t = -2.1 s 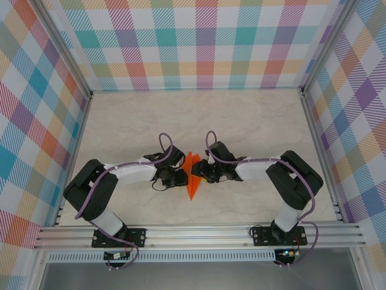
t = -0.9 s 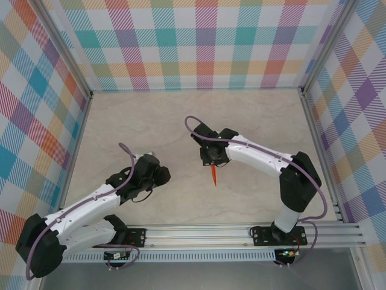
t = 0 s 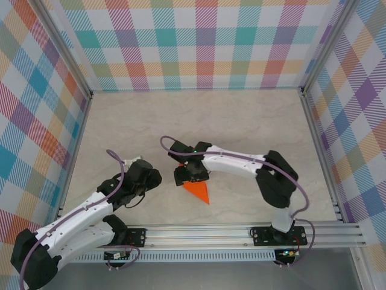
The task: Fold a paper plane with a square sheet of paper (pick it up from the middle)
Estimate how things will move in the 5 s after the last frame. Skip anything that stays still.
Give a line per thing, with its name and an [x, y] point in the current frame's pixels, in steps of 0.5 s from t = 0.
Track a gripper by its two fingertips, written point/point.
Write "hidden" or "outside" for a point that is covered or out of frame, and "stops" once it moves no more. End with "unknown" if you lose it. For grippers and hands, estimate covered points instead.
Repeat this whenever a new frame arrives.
orange folded paper: [194, 179] [194, 179] [195, 180] [195, 180] [195, 180] [196, 180] [197, 179] [200, 177] [203, 175] [202, 175] [199, 177]
robot's left gripper: [148, 179]/[157, 175] [166, 184]/[175, 180] [173, 184]/[182, 180] [177, 183]/[186, 179] [183, 184]/[191, 179] [186, 181]/[192, 178] [189, 178]/[192, 177] [193, 174]/[193, 174] stops
robot's right gripper: [182, 181]/[198, 178] [201, 180]/[204, 181] [198, 182]/[200, 182] [203, 185]/[205, 186] [203, 185]/[205, 185] [203, 184]/[205, 185] [203, 183]/[206, 184] [211, 178]/[218, 178] [201, 195]/[209, 188] [201, 192]/[207, 185] [204, 189]/[206, 187]

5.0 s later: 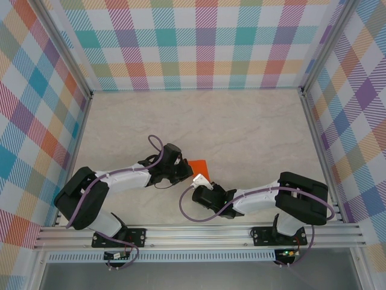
robot's left gripper: [192, 174]/[192, 174] [182, 173]/[188, 170] [175, 171]/[183, 166] [183, 172]/[189, 168] [190, 173]/[195, 169] [186, 175]/[192, 172] [186, 174]/[192, 171] [190, 174]/[195, 170] [196, 174]/[201, 170] [198, 175]/[204, 172] [197, 176]/[202, 173]

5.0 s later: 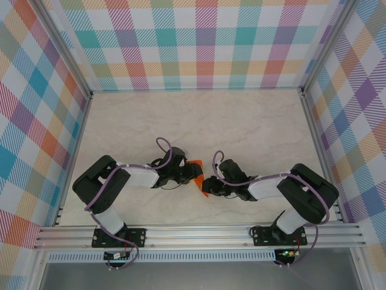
robot's right gripper: [201, 188]/[203, 188] [203, 187]/[206, 188] [203, 191]/[204, 191] [203, 195]/[204, 195] [203, 196]/[204, 196] [205, 200]/[206, 200] [205, 201]/[207, 201] [203, 193]/[206, 193] [204, 197]/[204, 197] [206, 196]/[208, 197] [199, 191]/[200, 192]

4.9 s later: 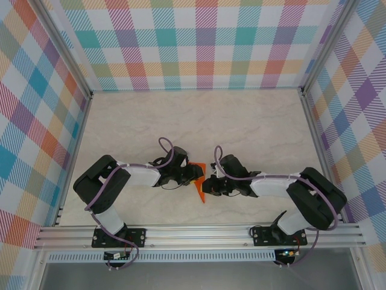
robot's left gripper: [198, 178]/[203, 175] [198, 178]/[203, 175] [198, 178]/[203, 175] [198, 178]/[203, 175] [198, 178]/[203, 175] [198, 178]/[203, 175] [198, 178]/[203, 175] [195, 176]/[203, 172] [185, 167]/[193, 163] [185, 171]/[193, 165] [186, 169]/[190, 166]
robot's right gripper: [201, 190]/[202, 190] [201, 196]/[201, 197] [202, 203]/[203, 203] [206, 198]/[207, 199] [199, 188]/[200, 188] [199, 189]/[201, 190] [196, 190]/[198, 190] [197, 191]/[198, 192] [198, 191]/[199, 192] stops

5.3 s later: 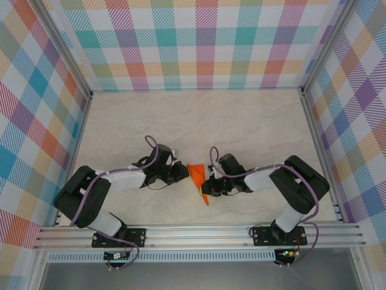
robot's left gripper: [189, 175]/[190, 175] [197, 176]/[198, 175] [197, 176]/[198, 176] [197, 171]/[198, 171] [194, 161]/[195, 160] [186, 150]/[187, 149] [190, 170]/[193, 169] [195, 176]/[197, 176] stops
robot's right gripper: [201, 193]/[202, 193] [200, 193]/[201, 193] [200, 193]/[201, 193] [201, 193]/[201, 193] [201, 194]/[201, 194] [200, 194]/[201, 194] [201, 194]/[202, 194] [201, 194]/[202, 194] [200, 183]/[202, 183] [198, 189]/[200, 190] [200, 195]/[203, 196]

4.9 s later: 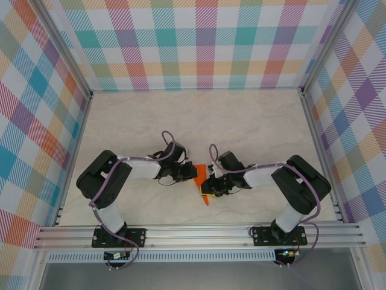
robot's left gripper: [196, 177]/[197, 176] [196, 176]/[197, 176] [196, 176]/[197, 176] [196, 176]/[197, 176] [196, 176]/[197, 176] [196, 176]/[197, 176] [196, 176]/[197, 176] [195, 176]/[197, 175] [194, 175]/[198, 174] [191, 166]/[197, 164] [193, 171]/[198, 169]
robot's right gripper: [200, 193]/[203, 194] [206, 203]/[208, 204] [201, 193]/[203, 194] [202, 200]/[204, 201] [201, 200]/[204, 201] [201, 200]/[204, 201] [201, 199]/[204, 200] [198, 191]/[201, 192] stops

